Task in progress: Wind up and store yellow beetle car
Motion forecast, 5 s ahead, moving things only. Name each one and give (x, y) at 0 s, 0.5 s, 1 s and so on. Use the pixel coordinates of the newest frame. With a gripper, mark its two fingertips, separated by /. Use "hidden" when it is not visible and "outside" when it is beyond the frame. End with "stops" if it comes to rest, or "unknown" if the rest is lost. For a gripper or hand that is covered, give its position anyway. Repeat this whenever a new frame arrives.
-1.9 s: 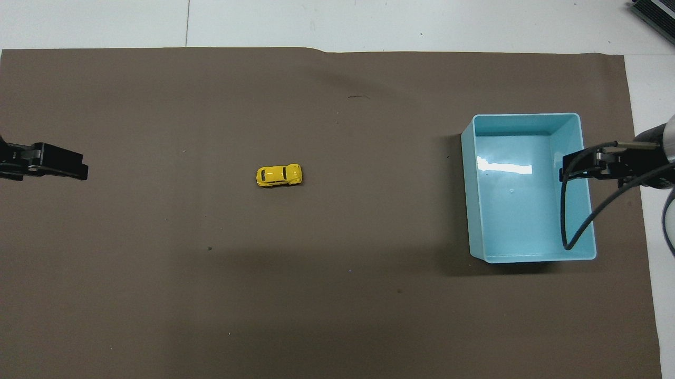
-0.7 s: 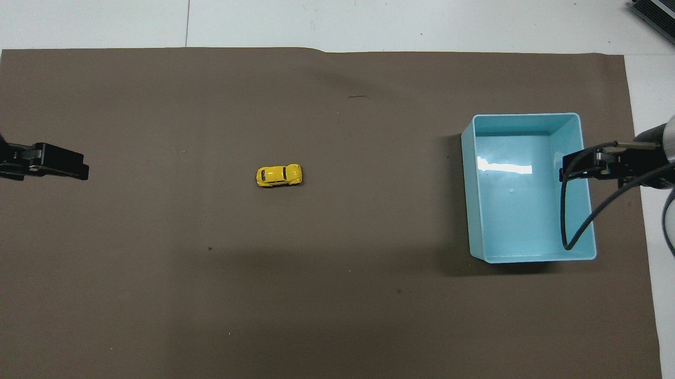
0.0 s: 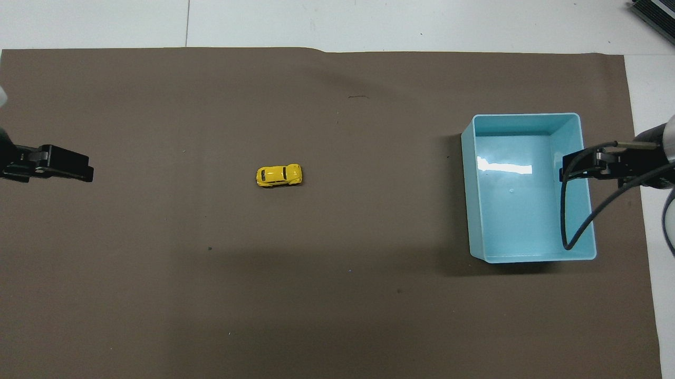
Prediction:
robot's left gripper: (85, 173)/(24, 175) (86, 170)/(26, 182) (94, 170)/(36, 192) (94, 169)/(37, 194) (93, 166)/(38, 196) (91, 163)/(40, 200) (89, 161)/(42, 203) (87, 160)/(49, 209) (104, 155)/(76, 205) (131, 143)/(110, 193) (191, 140)/(179, 185)

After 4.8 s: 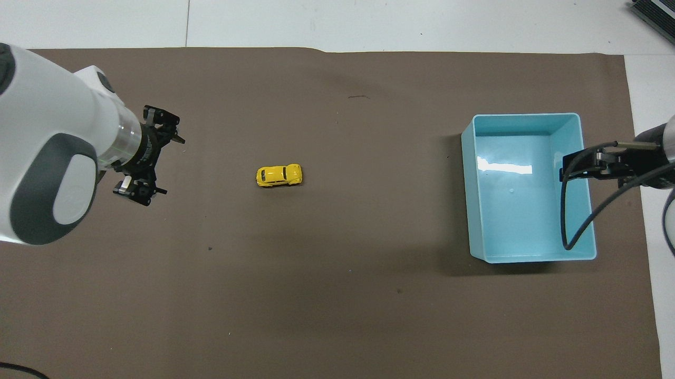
yellow beetle toy car: (280, 175) (280, 175) (280, 175) (280, 175) (280, 175) (280, 175) (280, 174) (281, 173) (274, 172) (245, 170) (226, 168)
robot's left gripper: (176, 141)/(159, 187) (222, 140)/(216, 183) (250, 146)/(250, 186) (256, 139)/(261, 178) (257, 141)/(263, 179) (271, 154)/(277, 189) (271, 152)/(276, 183) (276, 161)/(278, 176) (273, 161)/(274, 176) (233, 157)/(235, 172) (216, 155)/(217, 170)

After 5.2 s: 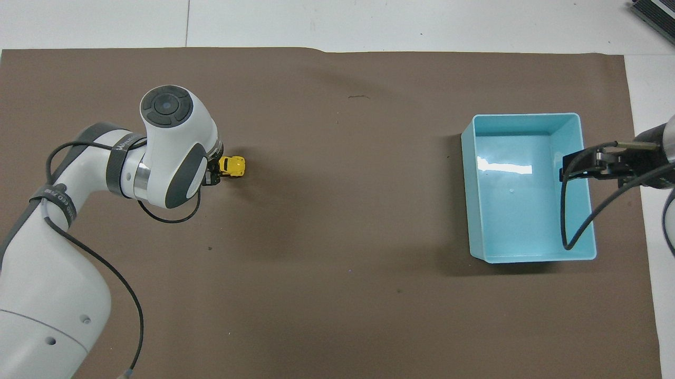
yellow beetle toy car: (223, 167) (244, 165) (365, 161) (415, 157) (436, 155) stops
robot's left gripper: (216, 153)/(216, 171) (213, 141)/(215, 176) (212, 138)/(214, 173) (212, 136)/(214, 172) (211, 124)/(214, 161) (208, 105)/(212, 145) (192, 91)/(195, 134) (149, 80)/(148, 128) (140, 79)/(131, 128) (130, 85)/(106, 130) (133, 97)/(96, 133)
robot's right gripper: (619, 182)/(564, 175) (619, 182)/(564, 175) (619, 182)/(564, 175) (619, 182)/(564, 175) (619, 182)/(564, 175) (619, 182)/(564, 175) (620, 182)/(564, 175) (610, 181)/(555, 175) (576, 185)/(521, 172) (550, 194)/(501, 168) (505, 193)/(467, 160)

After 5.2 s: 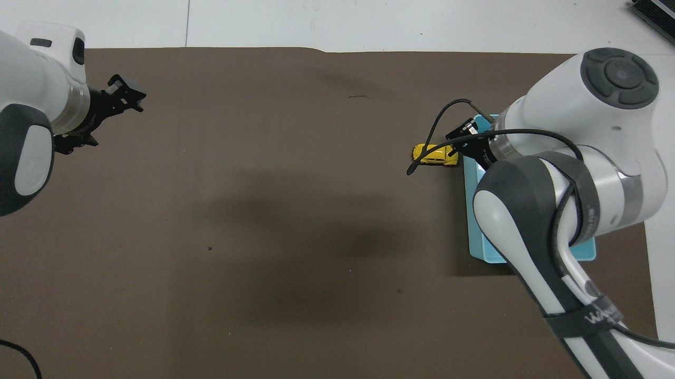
yellow beetle toy car: (436, 155) (436, 155) (436, 155) (436, 155) (436, 155) (436, 155) (435, 155) (433, 158) (433, 155) (445, 153) (457, 156)
robot's left gripper: (134, 106)/(92, 137) (123, 139)/(69, 157) (131, 151)/(77, 161) (140, 162)/(86, 167) (113, 172)/(55, 173) (89, 172)/(30, 172) (84, 162)/(23, 162) (65, 153)/(0, 154) (66, 163)/(2, 163) stops
robot's right gripper: (488, 189)/(455, 154) (468, 183)/(445, 145) (460, 174)/(447, 133) (461, 171)/(455, 130) (447, 169)/(443, 132) (440, 172)/(437, 136) (433, 168)/(431, 147) (431, 167)/(428, 149) (431, 163)/(429, 143) (445, 161)/(441, 140) (459, 165)/(452, 141)

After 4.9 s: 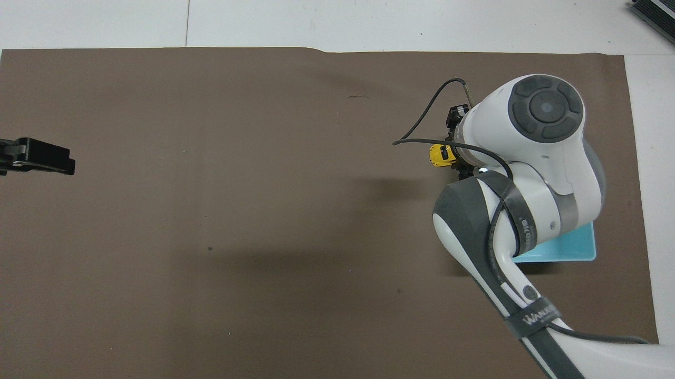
yellow beetle toy car: (456, 155) (462, 160) (497, 164) (528, 167) (558, 168) (558, 176) (539, 184) (529, 189) (524, 193) (520, 195) (515, 195)
robot's left gripper: (66, 166)/(2, 167) (66, 168)/(1, 169) (67, 167)/(2, 171) (67, 168)/(2, 171) (67, 169)/(3, 172) (67, 168)/(3, 171) (66, 158)/(1, 161) (64, 151)/outside (66, 157)/(1, 160) (67, 162)/(2, 164) (67, 163)/(2, 165)
robot's right gripper: (457, 164)/(452, 141) (466, 170)/(456, 146) (505, 172)/(488, 151) (532, 173)/(509, 159) (572, 174)/(546, 168) (573, 180)/(547, 178) (545, 189)/(523, 187) (537, 193)/(516, 191) (531, 196)/(511, 195) (529, 198)/(509, 198) (521, 199)/(502, 198)

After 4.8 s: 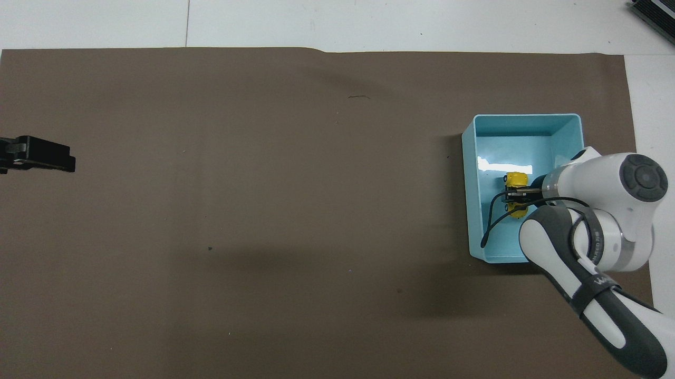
robot's right gripper: (524, 198)/(505, 198) (524, 199)/(498, 198) (534, 193)/(498, 192) (545, 182)/(506, 181) (565, 179)/(522, 174) (563, 179)/(516, 174) (587, 182)/(535, 175) (617, 185)/(559, 177) (617, 184)/(560, 177) (625, 189)/(566, 183) (633, 186)/(573, 180)

